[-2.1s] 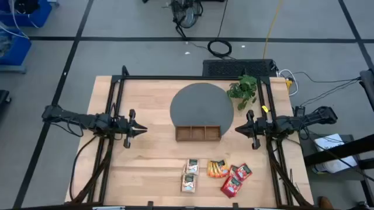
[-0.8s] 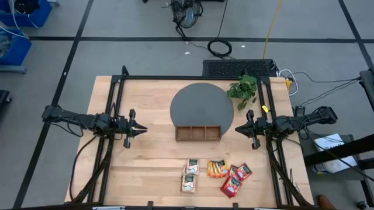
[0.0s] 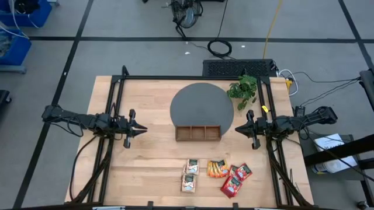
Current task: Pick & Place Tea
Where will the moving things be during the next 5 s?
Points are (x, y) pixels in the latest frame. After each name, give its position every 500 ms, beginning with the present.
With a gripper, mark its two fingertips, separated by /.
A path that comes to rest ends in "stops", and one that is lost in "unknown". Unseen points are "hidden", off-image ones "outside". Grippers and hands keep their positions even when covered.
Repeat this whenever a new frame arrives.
robot's left gripper: (149, 130)/(148, 132) (149, 130)/(148, 132) (149, 130)/(148, 132) (149, 130)/(148, 132) (149, 130)/(148, 132) (149, 130)/(148, 132) (149, 130)/(148, 132) (144, 123)/(143, 125) (147, 121)/(147, 123) (167, 126)/(167, 128) (200, 155)/(200, 156)
robot's right gripper: (234, 130)/(234, 130) (234, 130)/(234, 130) (234, 130)/(234, 130) (234, 130)/(234, 130) (234, 130)/(234, 130) (234, 130)/(234, 130) (234, 130)/(234, 130) (234, 130)/(234, 130) (233, 132)/(233, 132) (234, 132)/(234, 132) (237, 142)/(237, 142)

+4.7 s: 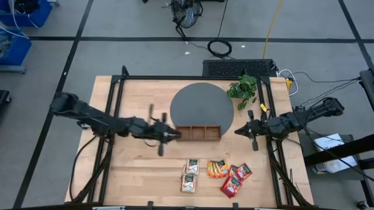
red tea packet: (232, 185) (232, 185) (232, 185) (233, 185) (233, 185) (234, 185) (233, 185) (232, 185) (232, 184) (235, 186) (244, 190)
robot's left gripper: (186, 137)/(185, 139) (208, 171)/(208, 171) (218, 196)/(218, 196) (228, 196)/(227, 198) (228, 192)/(228, 193) (229, 194)/(229, 194) (227, 197)/(227, 197) (226, 192)/(226, 193) (225, 187)/(225, 188) (227, 186)/(227, 187) (227, 185)/(227, 186)
robot's right gripper: (234, 131)/(234, 131) (242, 156)/(242, 156) (248, 187)/(248, 187) (248, 196)/(246, 191) (247, 189)/(245, 182) (245, 188)/(242, 182) (243, 197)/(243, 190) (238, 190)/(240, 185) (237, 188)/(239, 183) (237, 188)/(238, 183) (238, 184)/(239, 180)

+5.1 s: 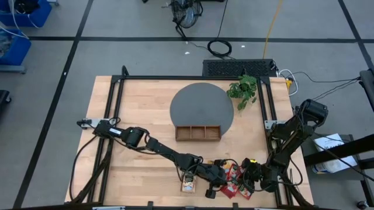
red tea packet: (232, 186) (233, 185) (234, 184) (234, 184) (235, 183) (235, 182) (234, 182) (234, 181) (234, 179) stops
red tea packet: (230, 189) (230, 189) (230, 189) (230, 189) (230, 189) (230, 189) (229, 189) (228, 189) (225, 189) (222, 188) (219, 188)
robot's left gripper: (227, 185)/(227, 186) (229, 187)/(228, 190) (227, 191)/(227, 193) (231, 187)/(231, 187) (235, 175)/(234, 183) (231, 176)/(229, 186) (230, 176)/(228, 187) (229, 175)/(227, 185) (227, 175)/(227, 184) (226, 174)/(227, 183) (226, 179)/(226, 180)
robot's right gripper: (238, 184)/(239, 180) (241, 187)/(242, 183) (249, 197)/(248, 193) (252, 209)/(252, 208) (246, 198)/(246, 197) (242, 186)/(242, 186) (241, 191)/(241, 191) (234, 191)/(234, 191) (234, 189)/(234, 189) (233, 186)/(233, 186) (233, 185)/(233, 185)

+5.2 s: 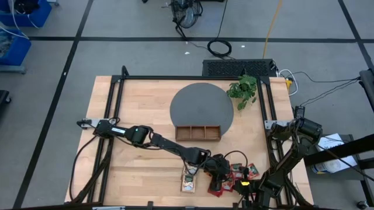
red tea packet: (235, 177) (235, 177) (233, 174) (227, 169) (227, 174) (224, 175) (224, 175) (226, 172) (215, 143) hidden hidden
robot's left gripper: (226, 179)/(226, 179) (222, 172)/(222, 172) (220, 166)/(220, 166) (218, 163)/(218, 163) (219, 163)/(219, 163) (219, 162)/(219, 163) (219, 161)/(219, 162) (183, 156)/(183, 157) (179, 164)/(179, 165) (176, 165)/(176, 166) (176, 166)/(176, 167)
robot's right gripper: (233, 185)/(233, 185) (231, 181)/(231, 181) (227, 175)/(227, 172) (222, 172)/(222, 162) (225, 169)/(224, 160) (223, 165)/(223, 159) (223, 162)/(223, 162) (229, 160)/(229, 160) (217, 139)/(217, 139) (215, 126)/(215, 126) (213, 130)/(213, 130)

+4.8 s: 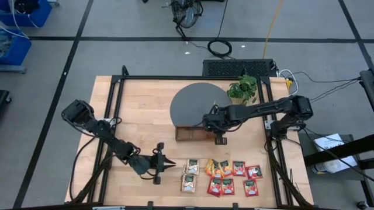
robot's left gripper: (176, 165)/(176, 166) (175, 167)/(175, 168) (175, 166)/(175, 168) (174, 166)/(174, 167) (181, 161)/(181, 163) (211, 171)/(211, 172) (222, 166)/(223, 169) (219, 160)/(221, 167) (219, 158)/(221, 165) (218, 158)/(220, 165) (220, 160)/(222, 167)
robot's right gripper: (214, 128)/(214, 128) (213, 130)/(213, 130) (214, 129)/(214, 127) (213, 120)/(213, 115) (219, 150)/(219, 150) (228, 171)/(228, 171) (229, 175)/(229, 175) (227, 173)/(227, 173) (227, 177)/(227, 177) (229, 173)/(229, 173) (229, 171)/(229, 171)

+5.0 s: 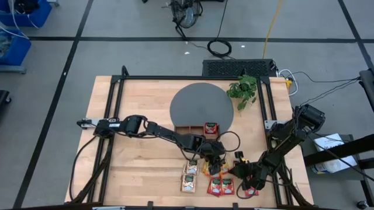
robot's left gripper: (220, 160)/(222, 167) (221, 165)/(221, 165) (217, 160)/(219, 165) (215, 161)/(216, 167) (218, 161)/(219, 163) (215, 156)/(215, 156) (211, 163)/(211, 163) (212, 161)/(212, 161) (213, 161)/(213, 161) (211, 164)/(211, 166) (191, 173)/(191, 176)
robot's right gripper: (229, 171)/(229, 171) (229, 171)/(229, 171) (229, 171)/(229, 171) (227, 168)/(227, 168) (227, 168)/(227, 168) (225, 167)/(225, 167) (223, 168)/(221, 163) (215, 169)/(213, 159) (213, 165)/(213, 162) (213, 162)/(213, 162) (208, 152)/(208, 152)

